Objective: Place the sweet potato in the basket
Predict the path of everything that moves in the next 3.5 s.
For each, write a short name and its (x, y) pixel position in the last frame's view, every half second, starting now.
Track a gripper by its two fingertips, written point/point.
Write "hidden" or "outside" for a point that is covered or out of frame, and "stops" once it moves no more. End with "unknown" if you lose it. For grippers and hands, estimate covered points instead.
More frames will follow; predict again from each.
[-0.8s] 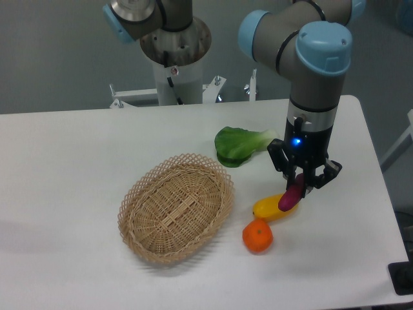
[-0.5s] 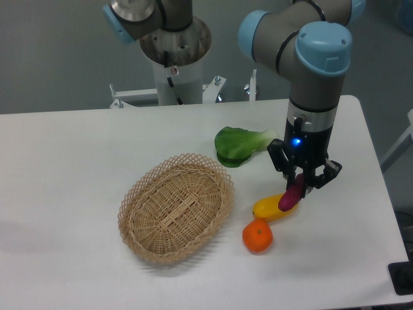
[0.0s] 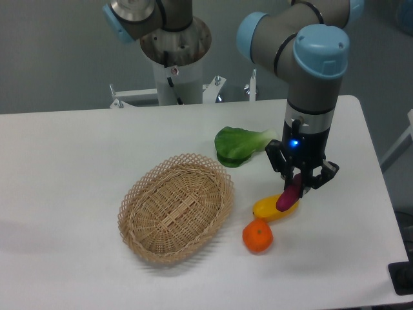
purple sweet potato: (290, 193) (260, 198) (206, 196) (191, 208) (183, 215) (188, 219) (192, 221) (192, 221)
gripper: (299, 193)/(288, 188) (269, 198)/(258, 193) (215, 192)/(203, 188) (197, 207)/(186, 205) (187, 210)/(178, 205) (194, 213)/(167, 198) (238, 210)/(203, 201) (322, 180)/(286, 165)

